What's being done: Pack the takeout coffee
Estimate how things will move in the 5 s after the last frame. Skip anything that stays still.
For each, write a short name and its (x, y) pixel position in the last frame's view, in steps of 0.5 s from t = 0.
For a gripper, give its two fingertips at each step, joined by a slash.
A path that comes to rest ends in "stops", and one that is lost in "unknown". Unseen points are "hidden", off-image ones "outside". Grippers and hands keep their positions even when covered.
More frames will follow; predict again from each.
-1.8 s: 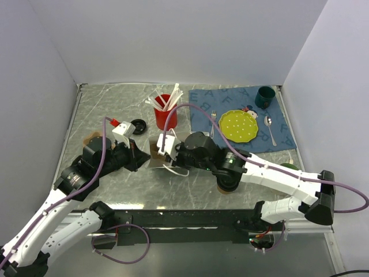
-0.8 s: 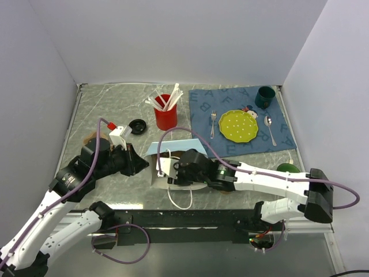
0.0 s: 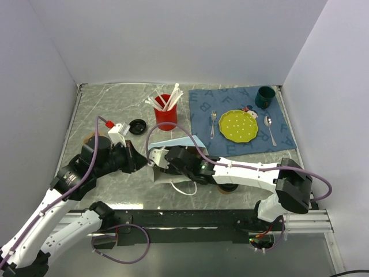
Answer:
light blue paper bag: (178, 160) (178, 160) (178, 160) (177, 157) (176, 151) (176, 147) (179, 148) (181, 146) stops
brown cardboard cup carrier: (175, 158) (174, 157) (174, 157) (173, 153) (172, 148) (173, 144) (178, 140) (179, 135) (180, 132) stops
robot's left gripper: (149, 161)/(149, 161) (151, 161)/(151, 161) (151, 160)/(151, 160) (149, 158)/(149, 158) (152, 142)/(152, 142) (149, 138)/(149, 138) (147, 133)/(149, 132) (145, 130)/(151, 128) (149, 130)/(155, 128) stops
robot's right gripper: (174, 163)/(177, 155) (182, 164)/(185, 155) (181, 161)/(181, 161) (181, 158)/(181, 158) (180, 157)/(180, 157) (186, 157)/(186, 157) (190, 152)/(190, 152) (189, 145)/(189, 145) (189, 140)/(189, 140) (189, 141)/(189, 140) (188, 146)/(189, 140)

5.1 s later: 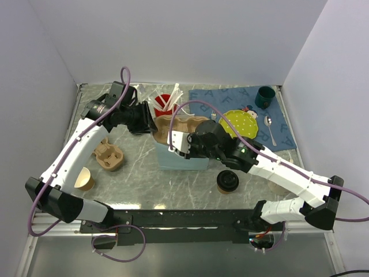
light blue paper bag: (182, 144) (182, 147) (182, 147) (182, 147) (182, 147) (182, 146) (181, 148) (179, 151) stops
brown cardboard cup carrier: (180, 130) (179, 132) (180, 133) (180, 133) (180, 136) (180, 146) (178, 151) (177, 156) stops
robot's left gripper: (151, 132)/(157, 130) (152, 132)/(158, 130) (152, 133)/(158, 131) (153, 138)/(158, 137) (153, 143)/(158, 141) (139, 134)/(149, 131) (140, 131)/(150, 128) (148, 141)/(153, 140) (151, 151)/(151, 151) stops
robot's right gripper: (188, 146)/(189, 140) (190, 146)/(195, 137) (187, 133)/(196, 129) (177, 136)/(191, 132) (180, 135)/(188, 134) (182, 141)/(187, 140) (177, 141)/(183, 139) (177, 159)/(183, 154) (174, 157)/(181, 151) (166, 154)/(176, 151) (157, 160)/(166, 159)

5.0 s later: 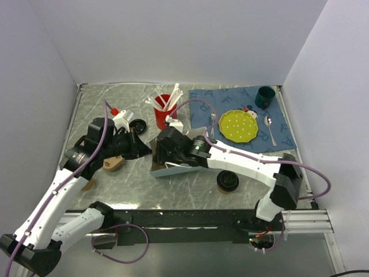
light blue paper bag: (178, 152) (175, 150) (175, 153) (175, 155) (175, 148) (173, 137) (174, 143) (173, 150) (171, 145) (170, 142) (168, 144)
brown cardboard cup carrier: (175, 156) (174, 154) (174, 156) (173, 157) (170, 148) (165, 137) (166, 145) (166, 153) (164, 149) stops
robot's left gripper: (151, 151)/(151, 151) (149, 150)/(149, 150) (149, 148)/(149, 148) (148, 150)/(148, 150) (145, 146)/(151, 145) (146, 146)/(149, 145) (148, 148)/(148, 148) (141, 156)/(149, 153) (139, 141)/(147, 138) (144, 128)/(144, 128) (147, 131)/(147, 131)
robot's right gripper: (156, 160)/(164, 159) (163, 154)/(163, 154) (166, 159)/(166, 159) (156, 156)/(165, 152) (162, 150)/(171, 146) (169, 140)/(179, 136) (171, 150)/(183, 145) (177, 134)/(189, 130) (198, 126)/(208, 124) (199, 124)/(199, 124) (199, 129)/(199, 129)

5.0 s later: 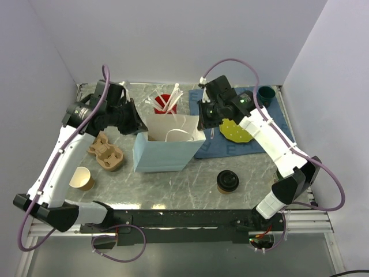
light blue paper bag: (168, 144) (170, 145) (170, 145) (165, 144) (162, 144) (163, 143) (167, 146) (172, 150) (171, 150) (169, 152) (162, 150)
brown cardboard cup carrier: (163, 148) (164, 149) (165, 148) (161, 146) (159, 145) (160, 145) (163, 147) (166, 153) (165, 153) (161, 153) (153, 148)
robot's left gripper: (147, 129)/(147, 129) (138, 133)/(147, 129) (136, 136)/(146, 132) (133, 130)/(145, 128) (128, 116)/(142, 113) (134, 126)/(135, 126) (138, 141)/(138, 141) (143, 149)/(143, 149) (143, 149)/(143, 149) (136, 145)/(136, 145) (137, 123)/(137, 123)
robot's right gripper: (199, 128)/(199, 128) (201, 127)/(207, 127) (200, 132)/(209, 132) (194, 128)/(203, 127) (191, 124)/(201, 123) (190, 123)/(201, 122) (202, 136)/(212, 133) (205, 135)/(213, 131) (196, 144)/(197, 144) (196, 145)/(196, 145) (189, 146)/(189, 146)

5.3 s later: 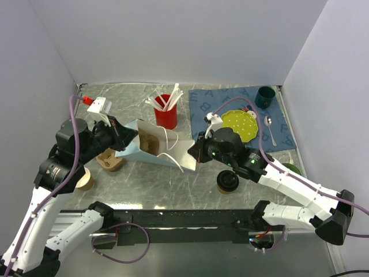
light blue paper bag: (157, 146) (163, 161) (162, 159) (164, 154) (167, 147) (168, 142) (169, 142) (171, 143) (172, 144) (188, 147) (185, 151)
brown cardboard cup carrier: (148, 144) (154, 160) (153, 158) (156, 152) (159, 145) (160, 139) (166, 141) (172, 143) (178, 146) hidden hidden
robot's left gripper: (138, 131)/(138, 131) (140, 156)/(140, 156) (142, 152)/(142, 152) (139, 136)/(139, 136) (141, 139)/(141, 139) (143, 125)/(143, 125) (151, 131)/(151, 131) (151, 137)/(151, 137) (149, 129)/(149, 129) (148, 144)/(148, 144) (148, 146)/(148, 146)
robot's right gripper: (189, 150)/(189, 150) (190, 156)/(190, 156) (191, 158)/(191, 158) (192, 147)/(192, 147) (197, 147)/(197, 147) (199, 148)/(199, 148) (196, 154)/(196, 154) (195, 154)/(195, 154) (199, 148)/(199, 148) (205, 125)/(205, 125) (205, 155)/(207, 155)

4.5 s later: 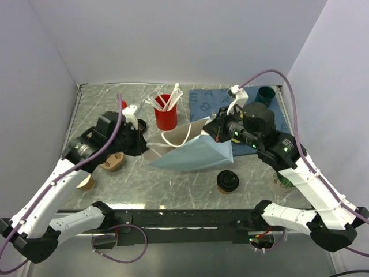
light blue paper bag: (189, 148) (184, 151) (179, 154) (174, 154) (169, 157) (166, 165) stops
brown cardboard cup carrier: hidden hidden (172, 152) (168, 155) (164, 161) (164, 171) stops
robot's left gripper: (148, 146)/(148, 146) (148, 146)/(148, 146) (149, 152)/(149, 152) (145, 150)/(145, 150) (138, 145)/(140, 146) (130, 144)/(144, 145) (118, 145)/(139, 144) (118, 155)/(139, 151) (116, 157)/(137, 153) (115, 162)/(135, 157) (116, 162)/(135, 158)
robot's right gripper: (204, 127)/(204, 127) (205, 155)/(207, 154) (206, 153)/(206, 153) (202, 144)/(202, 144) (195, 145)/(197, 144) (208, 141)/(220, 140) (220, 179)/(239, 180) (223, 186)/(241, 187) stops

